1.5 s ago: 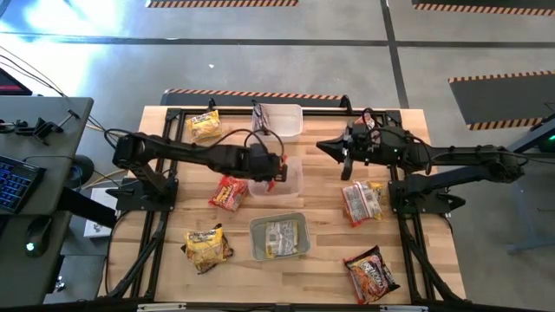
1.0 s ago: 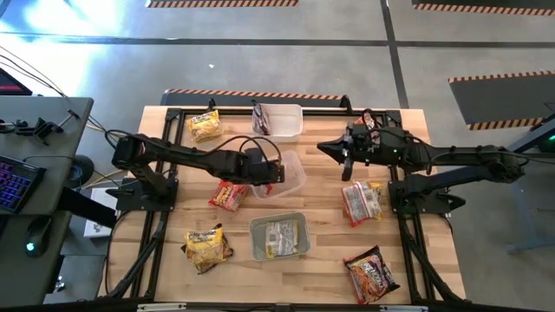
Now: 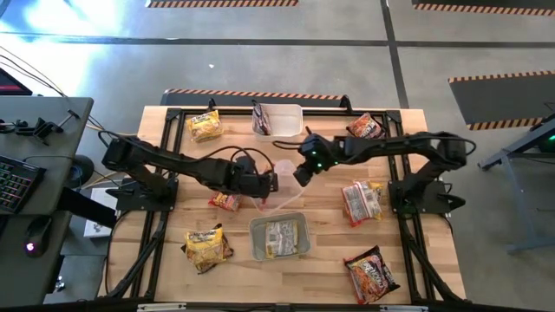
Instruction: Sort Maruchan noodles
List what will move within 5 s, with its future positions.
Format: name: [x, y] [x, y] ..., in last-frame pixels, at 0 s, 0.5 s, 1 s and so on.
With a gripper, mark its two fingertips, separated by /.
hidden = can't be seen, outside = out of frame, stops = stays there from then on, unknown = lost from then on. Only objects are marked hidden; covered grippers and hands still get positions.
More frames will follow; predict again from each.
red noodle packet: [259, 186] [260, 181] [261, 176] [260, 173] [259, 170] [256, 171] [253, 172] [254, 171] [258, 168] [260, 167] [263, 166]
clear plastic container: [277, 186] [276, 186] [276, 185] [275, 181] [275, 176] [274, 177] [274, 178] [274, 176] [275, 172] [275, 171] [280, 171]
robot's left gripper: [263, 184]/[263, 184] [259, 179]/[259, 179] [256, 180]/[256, 180] [255, 177]/[255, 177] [257, 173]/[257, 173] [251, 176]/[251, 176] [244, 180]/[248, 180] [242, 178]/[246, 178] [237, 159]/[239, 160] [229, 157]/[229, 157] [234, 160]/[234, 160]
robot's right gripper: [294, 173]/[300, 168] [293, 174]/[294, 172] [294, 177]/[294, 177] [296, 178]/[296, 178] [297, 173]/[297, 173] [298, 173]/[298, 173] [298, 172]/[298, 172] [298, 171]/[298, 171] [300, 170]/[300, 170] [301, 171]/[301, 171] [297, 169]/[305, 170]

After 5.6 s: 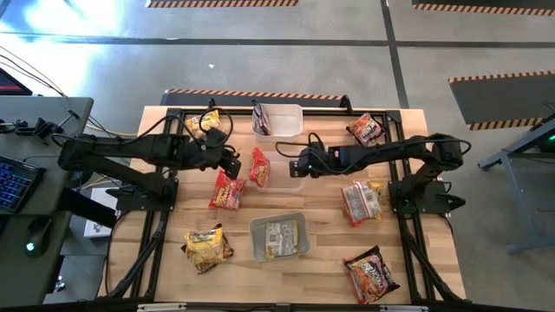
yellow noodle packet: [281, 238] [281, 238] [281, 238] [281, 238] [281, 238] [281, 238] [281, 238] [281, 239] [281, 239] [283, 230] [290, 208]
robot's left gripper: [239, 155]/[239, 155] [242, 157]/[242, 157] [267, 184]/[267, 184] [290, 220]/[291, 223] [296, 238]/[298, 246] [288, 237]/[289, 245] [287, 235]/[287, 244] [287, 239]/[287, 247] [285, 245]/[285, 246] [283, 239]/[283, 239] [292, 196]/[292, 196]
robot's right gripper: [297, 168]/[305, 168] [304, 164]/[310, 162] [310, 168]/[311, 167] [323, 171]/[323, 171] [332, 173]/[332, 173] [334, 172]/[334, 172] [335, 172]/[335, 172] [334, 171]/[334, 171] [334, 169]/[334, 169] [334, 174]/[334, 172] [331, 180]/[330, 174]

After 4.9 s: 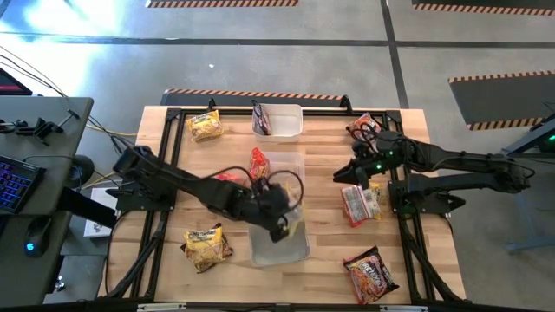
yellow noodle packet: [287, 212] [299, 194] [298, 190] [293, 182] [287, 171] [287, 165] [289, 151] [289, 140] [288, 132] [286, 128] [284, 125]
robot's left gripper: [289, 205]/[289, 205] [300, 188]/[300, 188] [299, 186]/[299, 186] [296, 176]/[296, 176] [293, 167]/[293, 167] [290, 160]/[290, 160] [288, 146]/[288, 146] [284, 136]/[287, 137] [288, 144]/[297, 141] [280, 128]/[292, 122] [281, 129]/[293, 122]
robot's right gripper: [333, 180]/[334, 175] [321, 185]/[315, 179] [316, 180]/[310, 178] [309, 178]/[307, 177] [303, 175]/[305, 172] [298, 165]/[299, 164] [291, 165]/[291, 163] [292, 156]/[292, 154] [298, 135]/[299, 131] [295, 133]/[296, 131] [294, 131]/[296, 128]

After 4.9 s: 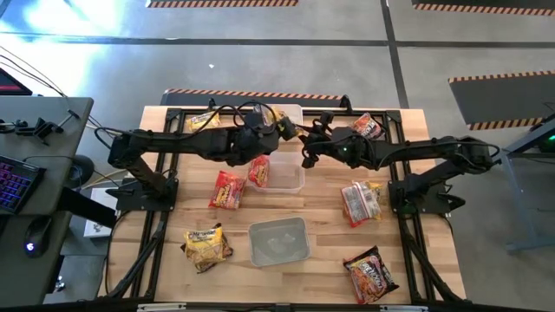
gray plastic container: [279, 242] [279, 242] [279, 242] [279, 242] [279, 242] [279, 242] [279, 242] [279, 242] [276, 242] [269, 242] [263, 242]
yellow noodle packet: [284, 126] [283, 124] [284, 120] [279, 131] [283, 187] [275, 225] [270, 231] [267, 231] [264, 237] [261, 238] [258, 239]
robot's left gripper: [282, 130]/[294, 124] [281, 126]/[291, 120] [283, 120]/[285, 119] [273, 123]/[274, 123] [280, 185]/[280, 185] [276, 231]/[276, 231] [259, 233]/[259, 233] [260, 230]/[260, 230] [262, 240]/[262, 240] [253, 239]/[254, 239] [245, 240]/[252, 241]
robot's right gripper: [295, 131]/[296, 128] [294, 134]/[295, 131] [293, 137]/[296, 129] [305, 144]/[310, 135] [314, 149]/[314, 148] [323, 141]/[323, 141] stops

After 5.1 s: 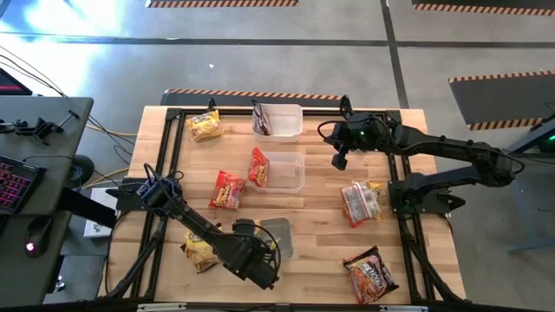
gray plastic container: [263, 242] [262, 242] [262, 242] [262, 243] [262, 245] [263, 246] [270, 244] [277, 242] [277, 231] [276, 230] [274, 223]
yellow noodle packet: [258, 239] [251, 242] [252, 241] [253, 242] [254, 244] [254, 245] [255, 244] [257, 243] [271, 239] [274, 234] [273, 227]
robot's left gripper: [244, 241]/[250, 242] [244, 245]/[244, 245] [248, 244]/[248, 244] [247, 248]/[247, 248] [250, 246]/[250, 246] [249, 249]/[249, 249] [248, 250]/[248, 250] [247, 245]/[247, 245] [246, 239]/[246, 239] [244, 235]/[244, 235] [264, 234]/[265, 235]
robot's right gripper: [325, 140]/[325, 140] [325, 177]/[325, 177] [312, 207]/[314, 203] [299, 227]/[304, 220] [285, 231]/[290, 224] [282, 229]/[286, 223] [287, 222]/[288, 222] [293, 219]/[293, 219] [297, 217]/[297, 217] stops

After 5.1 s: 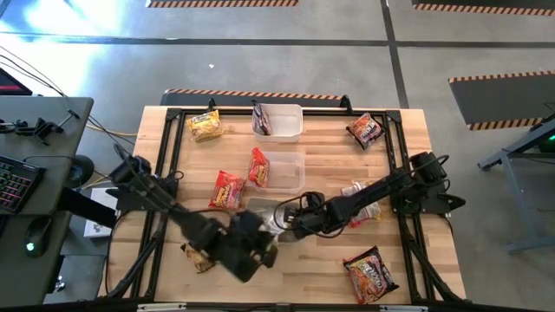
yellow noodle packet: [273, 225] [272, 224] [273, 225] [275, 228] [277, 230] stops
robot's left gripper: [272, 233]/[275, 235] [274, 234]/[282, 241] [276, 230]/[284, 238] [279, 233]/[279, 233] [276, 233]/[276, 233] [278, 236]/[278, 236] [281, 240]/[281, 240] [295, 239]/[299, 243] [290, 230]/[296, 236] stops
robot's right gripper: [297, 217]/[297, 217] [297, 216]/[297, 216] [297, 216]/[297, 216] [299, 215]/[299, 215] [300, 217]/[300, 217] [298, 219]/[305, 219] [314, 213]/[317, 212] [331, 201]/[331, 201] [337, 196]/[337, 196] stops

